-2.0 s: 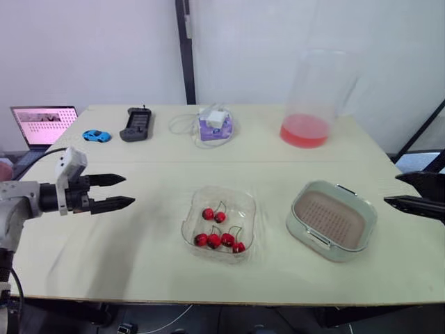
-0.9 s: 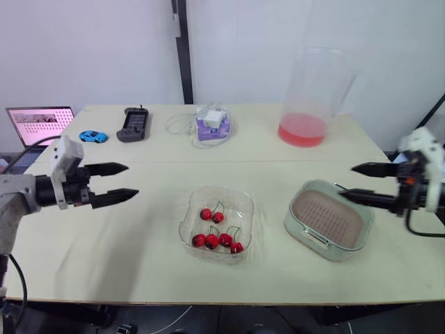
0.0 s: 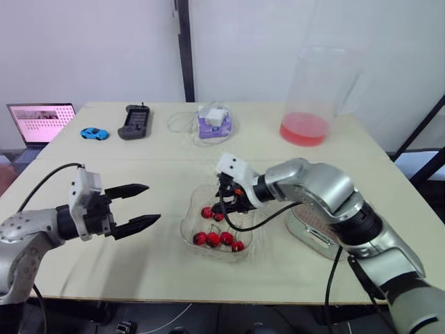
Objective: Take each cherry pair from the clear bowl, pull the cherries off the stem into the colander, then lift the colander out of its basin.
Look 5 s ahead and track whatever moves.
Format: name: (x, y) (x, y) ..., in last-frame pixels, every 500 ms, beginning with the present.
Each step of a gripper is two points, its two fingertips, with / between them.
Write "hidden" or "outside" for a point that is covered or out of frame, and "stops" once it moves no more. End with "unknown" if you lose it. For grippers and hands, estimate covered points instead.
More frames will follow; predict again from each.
red cherry: (218, 217) (218, 217) (218, 216) (212, 210) (209, 194) (205, 190) (204, 191) (204, 189) (211, 190) (215, 191) (216, 192)
red cherry: (207, 214) (207, 214) (206, 212) (199, 211) (196, 193) (191, 189) (188, 193) (188, 192) (194, 192) (199, 193) (199, 193)
green forked cherry stem: hidden hidden hidden (209, 198) (207, 182) (202, 177) (202, 179) (202, 178) (209, 178) (213, 179) (214, 180)
left gripper: (149, 187)/(161, 216) (149, 182)/(163, 209) (148, 181)/(162, 206) (151, 180)/(163, 204) (172, 167)/(181, 185) (201, 161)/(215, 175) (207, 168)/(209, 169) (207, 166)/(208, 168) (213, 166)/(215, 167) (218, 167)/(221, 168) (220, 168)/(222, 169)
right gripper: (216, 196)/(211, 210) (209, 205)/(211, 222) (215, 210)/(213, 221) (210, 204)/(210, 214) (205, 189)/(205, 198) (201, 183)/(200, 194) (198, 186)/(198, 195) (223, 164)/(211, 182) (220, 170)/(205, 186) (218, 184)/(205, 197) (218, 187)/(208, 196)

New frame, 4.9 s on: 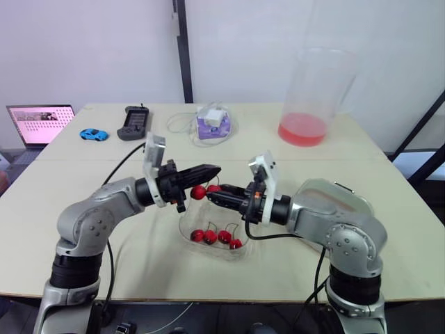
red cherry: (213, 191) (225, 195) (248, 188) (270, 180) (293, 187) (316, 202) (339, 218) (340, 225) hidden hidden hidden
red cherry: (198, 192) (203, 197) (204, 197) (205, 197) (205, 197) (205, 198) (205, 199) (207, 198) (209, 197) stops
green forked cherry stem: (212, 179) (220, 183) (219, 185) (219, 187) (219, 188) (219, 189) (219, 189) (221, 188) (223, 187) stops
left gripper: (219, 167)/(221, 168) (225, 171)/(227, 173) (225, 171)/(228, 173) (226, 171)/(228, 173) (227, 172)/(229, 174) (227, 173)/(229, 175) (227, 174)/(229, 176) (228, 172)/(230, 174) (231, 171)/(233, 172) (233, 170)/(235, 171) (234, 169)/(236, 171)
right gripper: (216, 186)/(206, 195) (227, 189)/(219, 199) (249, 182)/(241, 192) (272, 175)/(263, 185) (286, 171)/(278, 184) (295, 170)/(288, 187) (303, 169)/(298, 191) (248, 180)/(241, 202) (214, 185)/(204, 208) (209, 189)/(199, 204) (209, 191)/(201, 200)

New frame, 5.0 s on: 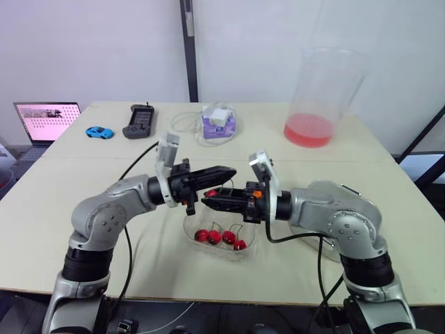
red cherry: hidden hidden hidden (336, 230) (334, 230) (332, 230) (329, 231) (328, 232) (326, 232) (325, 232) hidden
red cherry: (211, 196) (214, 210) (224, 215) (316, 197) (357, 202) (354, 205) (346, 206) stops
green forked cherry stem: (226, 186) (225, 191) (222, 190) (216, 190) (213, 192) (203, 192) (185, 197) (146, 229) (123, 248) stops
left gripper: (234, 169)/(236, 171) (234, 175)/(236, 176) (234, 172)/(236, 174) (227, 172)/(229, 175) (225, 175)/(227, 177) (213, 176)/(216, 178) (194, 182)/(197, 184) (155, 214)/(157, 215) (121, 223)/(128, 224) (111, 205)/(124, 210) (125, 197)/(136, 210)
right gripper: (209, 191)/(201, 200) (212, 205)/(204, 216) (223, 209)/(216, 220) (314, 191)/(305, 203) (354, 196)/(345, 208) (338, 173)/(337, 191) (316, 148)/(322, 172) (303, 152)/(311, 178) (295, 154)/(303, 182) (283, 162)/(289, 189) (254, 183)/(257, 206)

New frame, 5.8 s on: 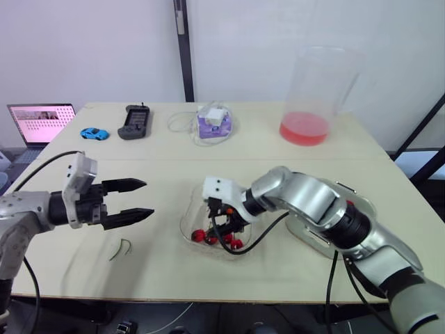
red cherry: (211, 237) (211, 237) (211, 236) (210, 224) (213, 218) (219, 220) (223, 222) (222, 222) (223, 223) (221, 222) (216, 217)
red cherry: (198, 236) (198, 236) (197, 236) (202, 229) (208, 226) (213, 228) (216, 230) (215, 230) (214, 230) (215, 230) (218, 224)
green forked cherry stem: (212, 228) hidden hidden hidden hidden hidden (215, 219) (214, 218) (213, 218) (211, 217) (207, 210)
left gripper: (147, 184)/(154, 211) (156, 182)/(162, 210) (159, 183)/(164, 210) (160, 183)/(165, 211) (160, 182)/(165, 209) (161, 181)/(167, 206) (163, 180)/(168, 204) (164, 182)/(169, 206) (164, 182)/(169, 206) (165, 182)/(170, 207) (170, 177)/(175, 200)
right gripper: (208, 217)/(207, 235) (207, 227)/(207, 244) (209, 230)/(208, 243) (209, 219)/(209, 229) (209, 208)/(208, 221) (209, 202)/(206, 222) (210, 201)/(208, 225) (216, 211)/(217, 229) (217, 214)/(220, 228) (220, 216)/(220, 227) (218, 210)/(218, 222)

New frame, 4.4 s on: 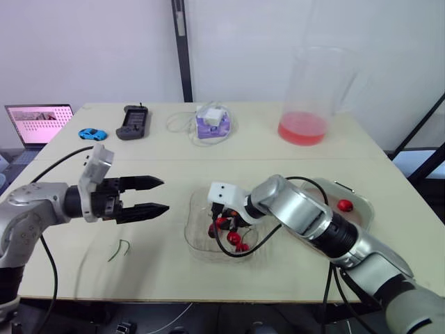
red cherry: (222, 223) (216, 219) (213, 207) (224, 197) (234, 166) (230, 160) (228, 161) (226, 161) (222, 164) (213, 178) (218, 182)
red cherry: (214, 231) (220, 227) (209, 212) (217, 201) (225, 169) (221, 163) (217, 164) (213, 165) (207, 168) (197, 181) (201, 184)
green forked cherry stem: (212, 218) (208, 214) (204, 196) (215, 185) (226, 151) (224, 144) (223, 144) (222, 145) (218, 148) (209, 163) (214, 168)
left gripper: (164, 182)/(170, 207) (169, 182)/(174, 206) (177, 158)/(181, 177) (181, 151)/(185, 168) (190, 140)/(194, 154) (202, 124)/(206, 130) (212, 128)/(215, 132) (222, 132)/(225, 134) (215, 136)/(218, 138) (210, 151)/(212, 153) (216, 156)/(218, 158)
right gripper: (220, 217)/(220, 228) (219, 213)/(220, 224) (215, 200)/(212, 214) (226, 191)/(221, 204) (238, 162)/(228, 174) (234, 155)/(224, 168) (232, 155)/(222, 169) (229, 156)/(220, 169) (251, 149)/(228, 180) (249, 165)/(234, 186) (223, 173)/(207, 189)

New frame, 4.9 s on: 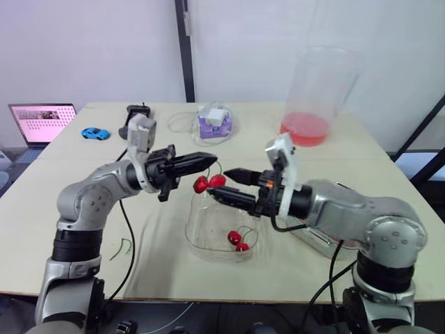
red cherry: (218, 182) (218, 181) (219, 181) (223, 192) (229, 210) (311, 202) (338, 221) (340, 221) hidden hidden hidden
red cherry: (201, 184) (202, 184) (202, 184) (203, 185) (203, 186) (206, 186) (209, 187) (213, 182) (216, 180) (218, 178) hidden
green forked cherry stem: (214, 168) (215, 167) (216, 167) (216, 169) (216, 171) (218, 172) (221, 173) (226, 167) (228, 167) stops
left gripper: (216, 156)/(218, 158) (216, 156)/(218, 158) (217, 155)/(219, 157) (217, 156)/(219, 158) (218, 157)/(220, 159) (220, 159)/(223, 161) (224, 159)/(226, 161) (228, 154)/(230, 156) (230, 153)/(233, 155) stops
right gripper: (223, 173)/(207, 190) (223, 173)/(208, 187) (222, 174)/(209, 184) (225, 185)/(213, 195) (230, 203)/(218, 215) (314, 190)/(304, 203) (315, 192)/(305, 210) (249, 171)/(234, 190) (217, 165)/(202, 185) (212, 170)/(198, 182) (208, 172)/(201, 180)

